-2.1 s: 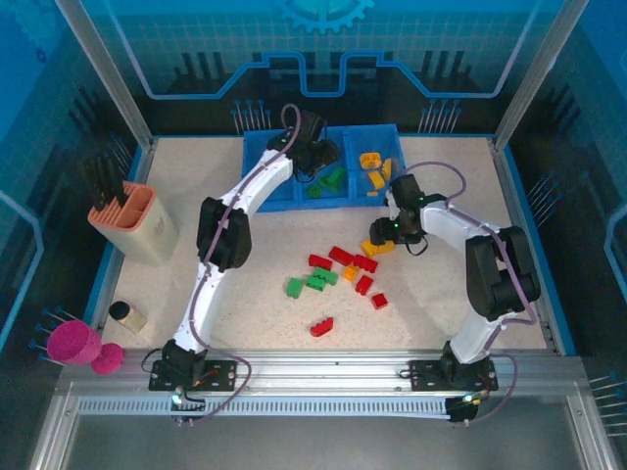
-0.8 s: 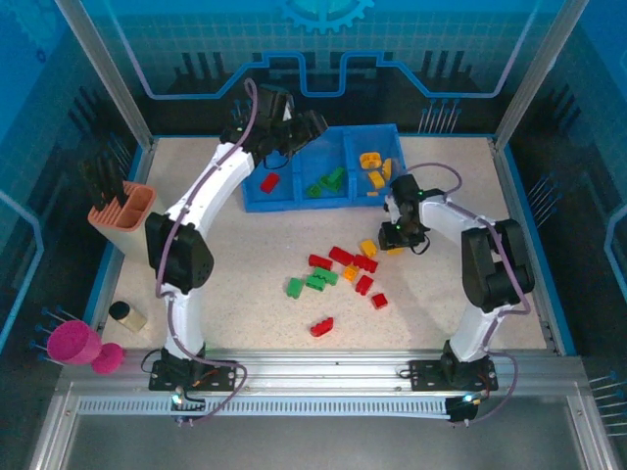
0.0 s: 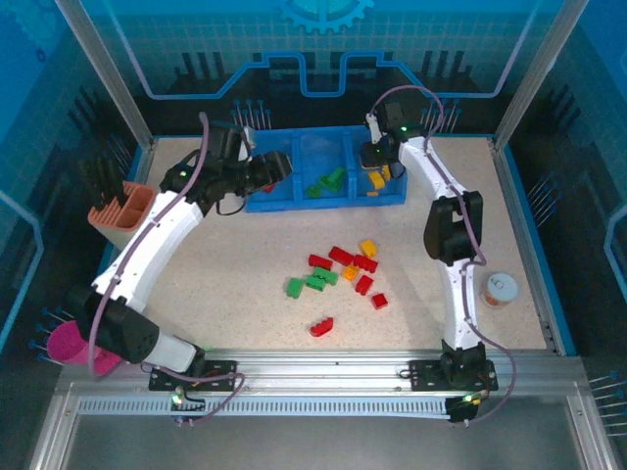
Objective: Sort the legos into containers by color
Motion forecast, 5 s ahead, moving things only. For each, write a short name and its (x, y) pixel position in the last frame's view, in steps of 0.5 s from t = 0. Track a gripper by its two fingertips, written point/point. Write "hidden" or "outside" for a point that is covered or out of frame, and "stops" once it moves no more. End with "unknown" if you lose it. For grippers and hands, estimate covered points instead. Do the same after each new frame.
yellow lego brick: (368, 248) (368, 248) (368, 248) (369, 249) (369, 250) (369, 248) (371, 246) (373, 243) (374, 241) stops
robot's left gripper: (265, 179)/(287, 168) (255, 182)/(278, 170) (257, 182)/(280, 171) (262, 184)/(285, 174) (265, 186)/(288, 176) (264, 189)/(288, 179) (265, 190)/(289, 179) (266, 190)/(291, 179) (268, 190)/(293, 178) stops
robot's right gripper: (366, 160)/(378, 158) (365, 166)/(380, 164) (369, 167)/(386, 164) (356, 226)/(377, 219) (359, 252)/(379, 244) (359, 251)/(377, 245) (362, 246)/(380, 241) (364, 242)/(379, 240) (364, 237)/(383, 236) (363, 234)/(382, 234) (367, 237)/(383, 237)

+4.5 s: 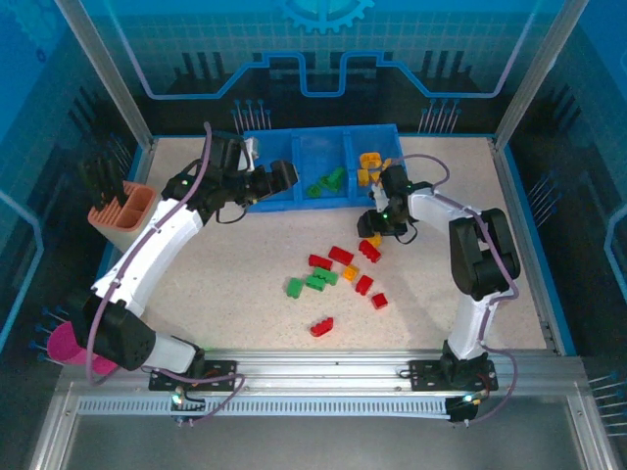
yellow lego brick: (373, 239) (378, 237) (381, 236) hidden hidden hidden hidden (389, 190) stops
robot's right gripper: (363, 234)/(382, 234) (367, 238)/(383, 237) (377, 234)/(387, 233) (369, 158)/(379, 156) (369, 165)/(379, 163) (370, 177)/(382, 174) (360, 189)/(380, 181) (346, 270)/(364, 260) (343, 277)/(361, 267) (345, 279)/(359, 270) (349, 278)/(358, 273)

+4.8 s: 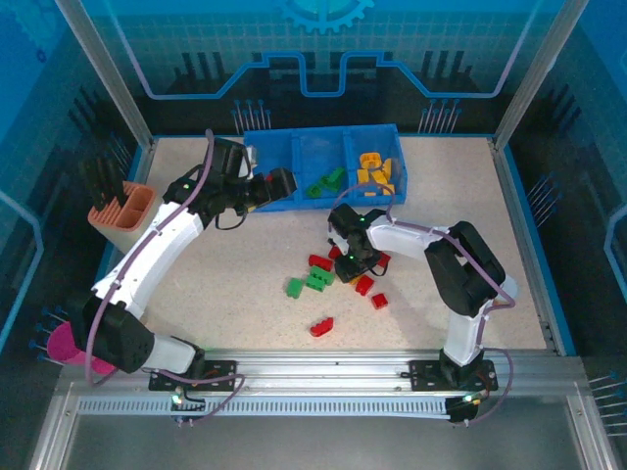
small yellow lego brick: (354, 278) hidden hidden hidden hidden hidden (377, 187) stops
green lego brick: (294, 288) (294, 288) (294, 288) (294, 288) hidden hidden hidden hidden hidden (324, 192) (326, 192)
robot's left gripper: (262, 199)/(292, 186) (262, 200)/(292, 186) (257, 208)/(289, 195) (265, 267)/(298, 267) (273, 279)/(302, 286) (276, 286)/(302, 294) (285, 289)/(297, 293) (301, 257)/(311, 261) (317, 177)/(327, 179) (316, 176)/(327, 178) (312, 173)/(331, 177)
robot's right gripper: (347, 278)/(358, 271) (356, 277)/(365, 271) (367, 191)/(377, 188) (369, 163)/(378, 161) (365, 168)/(379, 165) (363, 169)/(381, 164) (374, 161)/(395, 156) (380, 206)/(402, 202) (379, 253)/(402, 250) (375, 297)/(398, 294) (373, 303)/(396, 299)

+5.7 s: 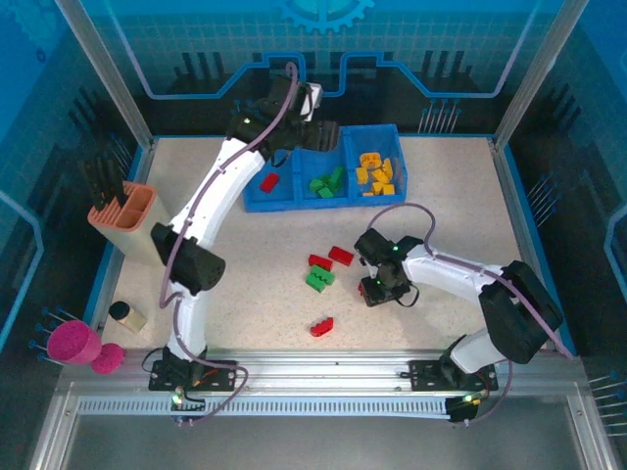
robot's left gripper: (300, 130)/(330, 135) (230, 119)/(273, 123) (189, 154)/(235, 159) (203, 196)/(244, 215) (235, 251)/(266, 275) (269, 270)/(293, 294) (304, 299)/(320, 325) (319, 310)/(331, 330) (320, 323)/(326, 332) (318, 281)/(325, 286) (282, 156)/(290, 157)
robot's right gripper: (373, 300)/(383, 297) (325, 234)/(334, 229) (274, 189)/(281, 184) (264, 193)/(272, 188) (267, 195)/(277, 188) (264, 193)/(276, 183) (265, 163)/(279, 150) (317, 165)/(336, 153) (352, 161)/(374, 152) (371, 165)/(394, 157) (380, 209)/(402, 204)

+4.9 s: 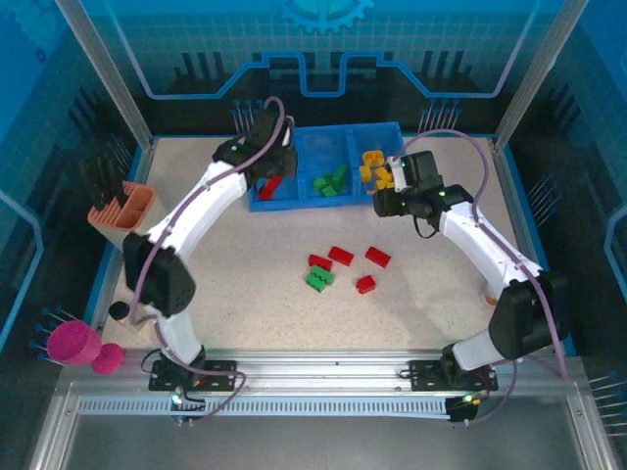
red lego brick: hidden hidden (282, 172) (287, 179) (292, 181) stops
red lego brick: (377, 257) (377, 257) (377, 257) (378, 257) (376, 255) (372, 247) (322, 176) (284, 167) (267, 171) (272, 176) (273, 174)
robot's left gripper: (281, 160)/(289, 161) (279, 155)/(286, 156) (280, 166)/(287, 166) (275, 166)/(290, 166) (275, 159)/(292, 158) (274, 132)/(292, 131) (244, 148)/(261, 150) (196, 161)/(237, 162) (183, 163)/(224, 160) (194, 166)/(234, 167) (205, 168)/(240, 170)
robot's right gripper: (380, 201)/(402, 196) (374, 229)/(398, 224) (369, 251)/(395, 242) (369, 255)/(392, 243) (372, 262)/(386, 253) (372, 258)/(379, 253) (313, 169)/(320, 162) (280, 176)/(286, 169) (263, 176)/(269, 167) stops

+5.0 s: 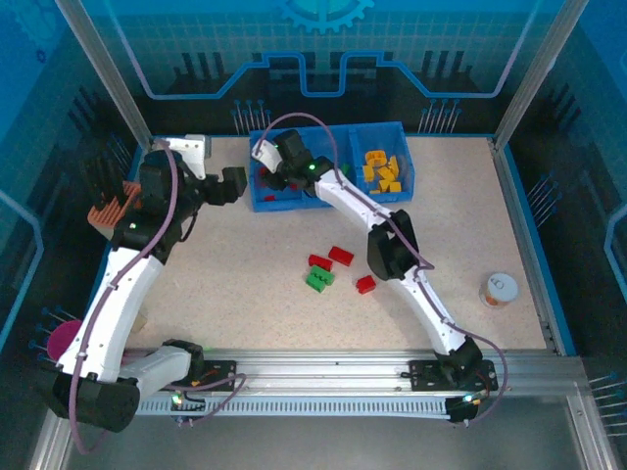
green lego brick: (315, 283) (315, 283) (315, 283) hidden hidden hidden hidden hidden hidden hidden (333, 165)
robot's left gripper: (205, 168)/(239, 170) (269, 244)/(297, 254) (292, 284)/(319, 301) (303, 276)/(329, 294) (311, 281)/(329, 294) (306, 272)/(320, 281) (318, 177)/(334, 183) (324, 165)/(339, 171) (327, 163)/(343, 169) (323, 160)/(343, 168) (308, 115)/(334, 123)
robot's right gripper: (264, 177)/(272, 166) (304, 147)/(316, 132) (335, 189)/(348, 176) (341, 196)/(355, 183) (340, 202)/(354, 188) (363, 235)/(381, 223) (367, 271)/(392, 265) (356, 281)/(380, 275) (356, 285)/(379, 279) (356, 289)/(377, 281) (358, 283)/(369, 277)

